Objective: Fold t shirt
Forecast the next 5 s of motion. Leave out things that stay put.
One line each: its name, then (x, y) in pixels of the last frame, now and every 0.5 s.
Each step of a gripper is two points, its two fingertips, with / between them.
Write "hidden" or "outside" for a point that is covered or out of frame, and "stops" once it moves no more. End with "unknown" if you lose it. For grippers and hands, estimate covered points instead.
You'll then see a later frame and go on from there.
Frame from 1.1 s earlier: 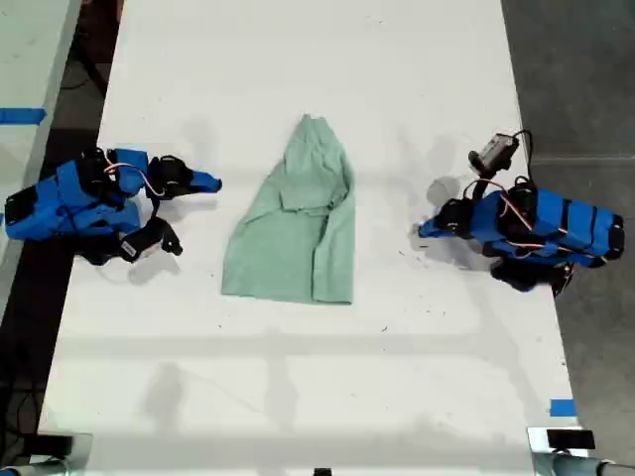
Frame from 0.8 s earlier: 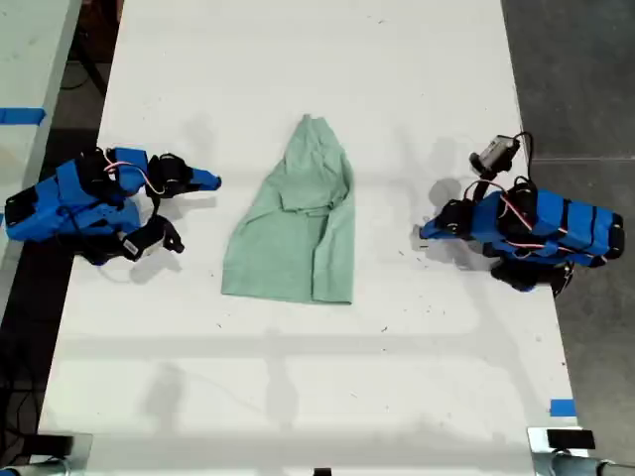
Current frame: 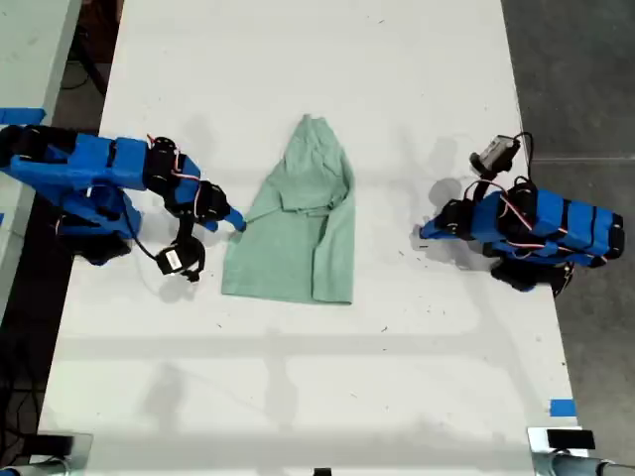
light green t-shirt: (298, 226) (298, 226) (296, 226) (296, 226) (295, 226) (299, 230) (306, 235) (315, 236) stops
robot's left gripper: (227, 229)/(243, 229) (230, 243)/(239, 244) (234, 244)/(234, 244) (232, 247)/(239, 247) (230, 249)/(244, 249) (238, 242)/(239, 242) (296, 263)/(296, 263) (322, 267)/(334, 269) (300, 220)/(301, 220) (230, 202)/(231, 202) (226, 197)/(226, 197)

